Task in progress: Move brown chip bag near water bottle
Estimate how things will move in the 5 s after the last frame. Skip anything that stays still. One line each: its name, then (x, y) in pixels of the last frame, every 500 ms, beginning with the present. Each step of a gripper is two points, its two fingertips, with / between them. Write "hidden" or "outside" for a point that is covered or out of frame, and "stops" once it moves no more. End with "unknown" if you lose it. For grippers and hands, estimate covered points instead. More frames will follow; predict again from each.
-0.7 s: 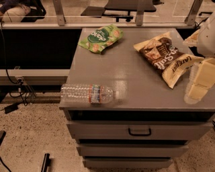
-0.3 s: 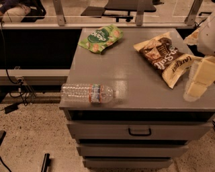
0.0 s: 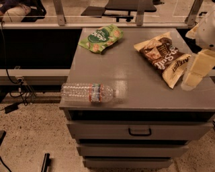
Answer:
brown chip bag: (165, 58) (165, 58) (166, 58) (166, 58) (166, 57) (168, 56) (169, 55) (168, 50) (167, 45) (162, 44) (148, 49)
robot gripper: (185, 88)/(186, 36) (181, 76)/(188, 32) (178, 71)/(186, 36) (176, 69)/(182, 44) (173, 68)/(178, 51) (173, 63)/(176, 53) (172, 59)/(174, 55) (172, 53)/(173, 49) (171, 46)/(172, 43) (167, 44)/(167, 40) (158, 49)/(157, 45)

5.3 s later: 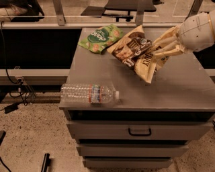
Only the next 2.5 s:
brown chip bag: (138, 54) (131, 63) (128, 67) (126, 69) (125, 71) (124, 74)
robot gripper: (151, 54)/(150, 49) (147, 62)/(146, 57) (145, 66)/(143, 61) (143, 68)/(142, 63) (148, 75)/(139, 55) (155, 86)/(137, 42)

